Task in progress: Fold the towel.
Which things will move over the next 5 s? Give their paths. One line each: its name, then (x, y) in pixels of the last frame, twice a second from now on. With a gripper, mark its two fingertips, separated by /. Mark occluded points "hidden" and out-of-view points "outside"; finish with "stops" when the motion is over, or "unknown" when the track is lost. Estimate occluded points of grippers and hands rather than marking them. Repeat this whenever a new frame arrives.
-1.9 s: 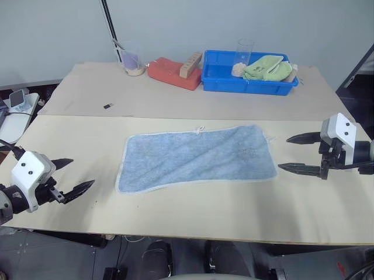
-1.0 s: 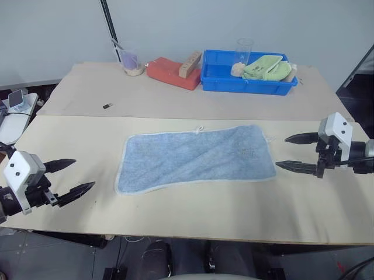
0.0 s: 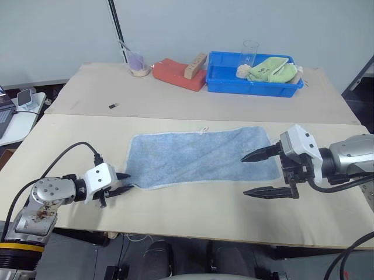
light blue towel: (200, 157) (197, 157) (195, 157) (199, 147) (211, 121) (210, 136) (200, 166) (203, 158) stops
left gripper: (131, 176)/(134, 186) (127, 180)/(129, 186) (125, 182)/(126, 185) (123, 165)/(124, 169) (122, 125)/(123, 129) (121, 141)/(121, 145) (122, 175)/(123, 178) (132, 144)/(134, 147) (131, 144)/(135, 152) (131, 145)/(137, 157) (147, 142)/(147, 144)
right gripper: (241, 160)/(243, 192) (261, 162)/(260, 188) (268, 166)/(265, 178) (275, 157)/(273, 161) (294, 122)/(293, 125) (296, 148)/(294, 150) (282, 181)/(280, 184) (274, 151)/(272, 154) (268, 149)/(263, 155) (262, 146)/(253, 156) (233, 153)/(231, 156)

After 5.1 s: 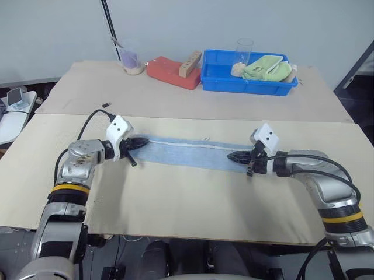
left gripper: (148, 139)/(149, 141) (138, 122)/(139, 124) (144, 122)/(145, 123) (150, 122)/(150, 124) (159, 146)/(160, 177) (175, 145)/(174, 178) (177, 147)/(175, 180) (176, 146)/(176, 180) (176, 142)/(177, 176) (171, 142)/(177, 172) (154, 147)/(167, 164)
right gripper: (228, 155)/(227, 156) (228, 153)/(227, 155) (232, 152)/(231, 154) (244, 149)/(243, 150) (280, 156)/(258, 166) (277, 159)/(254, 165) (267, 163)/(260, 164) (272, 162)/(269, 162) (243, 153)/(241, 154) (223, 148)/(215, 154) (220, 144)/(205, 160)

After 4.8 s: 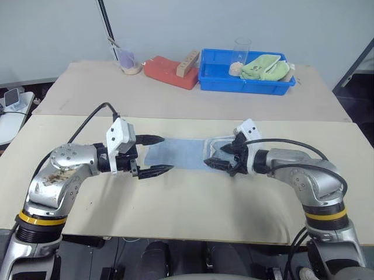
light blue towel: (203, 155) (205, 155) (207, 154) (209, 153) (225, 152) (230, 153) (231, 154) (233, 155) (231, 154) stops
left gripper: (165, 139)/(174, 166) (137, 157)/(157, 160) (151, 152)/(163, 154) (165, 146)/(169, 149) (219, 149)/(221, 152) (243, 137)/(253, 153) (234, 137)/(243, 152) (222, 151)/(223, 153) (212, 144)/(214, 148) (202, 137)/(206, 144) (185, 134)/(190, 153)
right gripper: (220, 148)/(203, 161) (219, 137)/(207, 158) (232, 138)/(222, 160) (245, 139)/(236, 163) (269, 146)/(257, 171) (278, 146)/(263, 171) (259, 146)/(249, 160) (239, 150)/(237, 151) (253, 142)/(248, 145) (267, 133)/(258, 138) (278, 126)/(262, 134)

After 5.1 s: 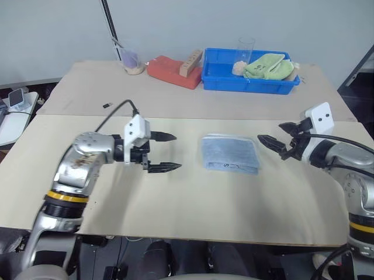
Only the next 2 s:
light blue towel: (228, 153) (228, 153) (229, 153) (255, 140) (265, 135)
left gripper: (176, 138)/(182, 165) (175, 134)/(178, 166) (176, 135)/(181, 168) (184, 133)/(187, 166) (184, 130)/(189, 162)
right gripper: (278, 125)/(257, 136) (257, 144)/(239, 149) (243, 149)/(238, 149) (270, 141)/(267, 140) (282, 139)/(278, 135)

